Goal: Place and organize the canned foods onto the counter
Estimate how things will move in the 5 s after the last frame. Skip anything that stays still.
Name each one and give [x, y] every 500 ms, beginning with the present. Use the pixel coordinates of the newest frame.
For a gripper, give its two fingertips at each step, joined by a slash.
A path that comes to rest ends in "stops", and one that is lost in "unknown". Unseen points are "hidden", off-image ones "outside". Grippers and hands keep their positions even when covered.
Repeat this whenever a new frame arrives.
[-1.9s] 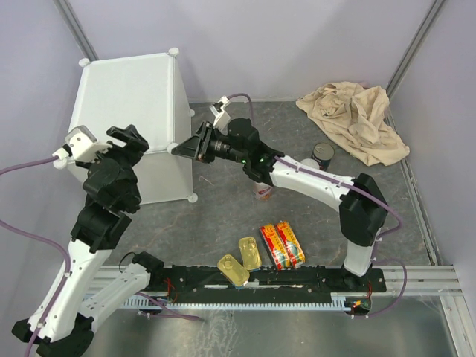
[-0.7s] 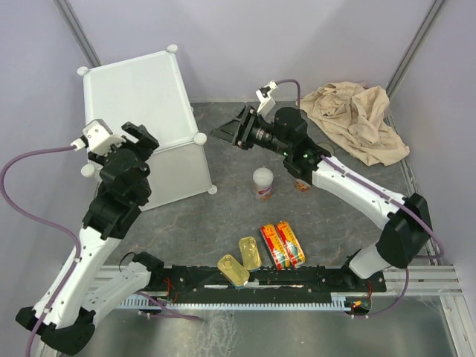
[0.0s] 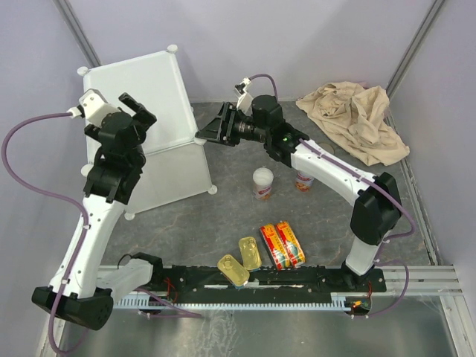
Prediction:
white cube cabinet: [144, 130] [144, 132] [159, 142] [166, 144] [172, 139] [178, 134] [188, 133] [199, 135] [201, 137] stops
robot's left gripper: [118, 125]/[139, 106] [94, 125]/[110, 100] [85, 133]/[98, 106] [101, 138]/[111, 115] [118, 113]/[125, 95] [126, 101]/[134, 86] [131, 98]/[141, 84] [155, 99]/[166, 86] [148, 106]/[158, 90] stops
robot's right gripper: [197, 135]/[206, 138] [199, 137]/[199, 137] [223, 147]/[223, 147] [232, 151]/[232, 151] [235, 154]/[235, 154] [232, 155]/[232, 155] [233, 155]/[233, 155] [233, 145]/[245, 144] [262, 145]/[280, 146] [297, 139]/[320, 146] [306, 146]/[330, 153]

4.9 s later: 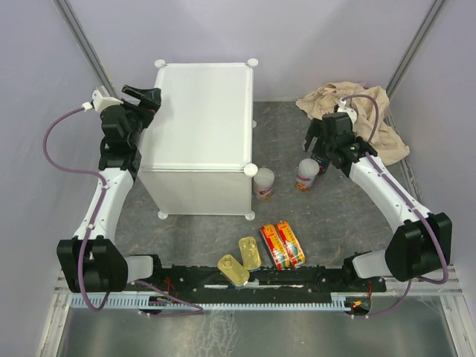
tall white-lidded can: [263, 184] [263, 184] [263, 184] [263, 184] [263, 184] [263, 183] [267, 183] [277, 180] [291, 155] [281, 128] [262, 110]
robot's left gripper: [145, 109]/[157, 91] [144, 110]/[155, 91] [142, 113]/[154, 94] [141, 113]/[153, 94] [141, 113]/[153, 94] [142, 113]/[153, 94] [139, 116]/[151, 97] [130, 114]/[143, 93] [129, 106]/[144, 86] [137, 96]/[157, 80] [153, 86]/[176, 78]
robot's right gripper: [306, 145]/[330, 153] [287, 156]/[312, 157] [269, 171]/[293, 167] [260, 180]/[282, 173] [256, 183]/[277, 175] [255, 183]/[272, 177] [257, 182]/[274, 176] [268, 184]/[285, 178] [280, 151]/[301, 144] [274, 115]/[297, 107] [252, 100]/[274, 91]

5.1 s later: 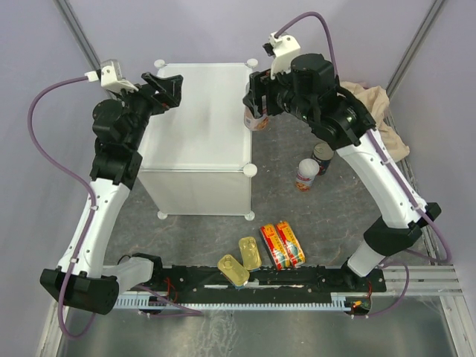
tall white-lidded can: [257, 108] [230, 109] [225, 107] [224, 107] [224, 107] [224, 107] [222, 106] [214, 104] [196, 83] [183, 69] [176, 64]
robot's left gripper: [157, 83]/[180, 77] [169, 89]/[192, 93] [174, 100]/[198, 109] [179, 100]/[202, 110] [197, 104]/[220, 119] [207, 106]/[234, 115] [213, 102]/[236, 105] [204, 100]/[226, 103] [189, 84]/[211, 84] [174, 70]/[194, 68] [166, 65]/[186, 61]
robot's right gripper: [245, 99]/[266, 90] [219, 102]/[239, 91] [212, 101]/[231, 91] [204, 95]/[230, 81] [229, 75]/[260, 64] [264, 103]/[296, 96] [291, 137]/[322, 133] [293, 152]/[322, 149] [294, 165]/[322, 161] [288, 163]/[317, 158] [293, 163]/[320, 162]

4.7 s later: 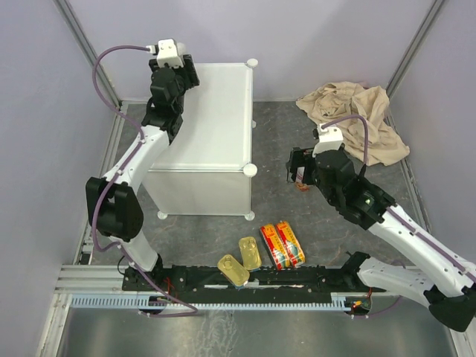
tall white-lidded can: [306, 175] [306, 175] [306, 175] [306, 175] [306, 175] [306, 171] [305, 166] [304, 162] [302, 161] stops
robot's left gripper: [170, 67]/[190, 64] [165, 62]/[185, 60] [166, 60]/[185, 59] [162, 60]/[187, 58] [161, 63]/[187, 60] [157, 67]/[183, 62] [155, 70]/[180, 65] [155, 70]/[180, 64] [153, 73]/[179, 67] stops
robot's right gripper: [288, 163]/[316, 159] [295, 165]/[321, 166] [299, 173]/[325, 175] [300, 175]/[326, 177] [301, 173]/[326, 176] [298, 173]/[323, 176] [306, 171]/[314, 171] [299, 170]/[323, 172] [296, 168]/[320, 170] [294, 163]/[318, 165] [298, 159]/[314, 160]

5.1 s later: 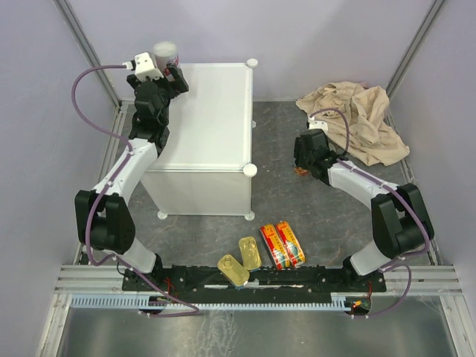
tall white-lidded can: [303, 158] [304, 162] [306, 165] [300, 172] [298, 176] [300, 176] [300, 176] [299, 176] [302, 167] [299, 152] [289, 137]
robot's left gripper: [152, 77]/[178, 70] [151, 77]/[176, 68] [150, 78]/[176, 70] [152, 77]/[178, 69] [168, 86]/[195, 79] [175, 88]/[201, 83] [174, 88]/[201, 82] [176, 88]/[202, 83] stops
robot's right gripper: [298, 159]/[314, 160] [298, 163]/[314, 164] [302, 159]/[318, 160] [307, 132]/[316, 133] [290, 161]/[312, 161] [284, 163]/[307, 162] [288, 168]/[311, 167] [289, 171]/[305, 170] [292, 160]/[309, 160] [292, 148]/[310, 146] [276, 128]/[296, 122]

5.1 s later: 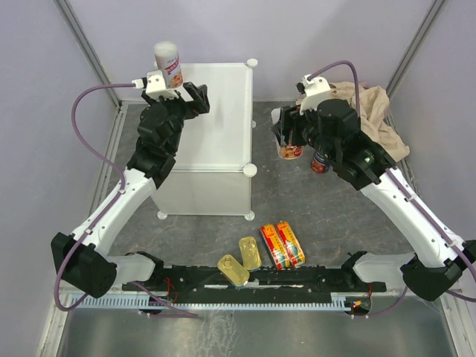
tall white-lidded can: [287, 134] [273, 122] [248, 116] [231, 110] [223, 109] stops
robot's left gripper: [178, 91]/[205, 86] [179, 96]/[205, 91] [173, 99]/[199, 92] [163, 102]/[188, 92] [163, 102]/[187, 92] [165, 102]/[189, 92] [168, 101]/[193, 92] [173, 105]/[198, 99] [176, 107]/[202, 108] [200, 121]/[226, 125] [207, 123]/[235, 125]
robot's right gripper: [274, 126]/[295, 119] [259, 113]/[280, 103] [230, 111]/[250, 99] [218, 104]/[237, 92] [209, 107]/[227, 95] [211, 110]/[228, 98] [210, 115]/[234, 99] [218, 119]/[242, 103] [237, 129]/[262, 115] [263, 132]/[291, 124] [270, 138]/[297, 130]

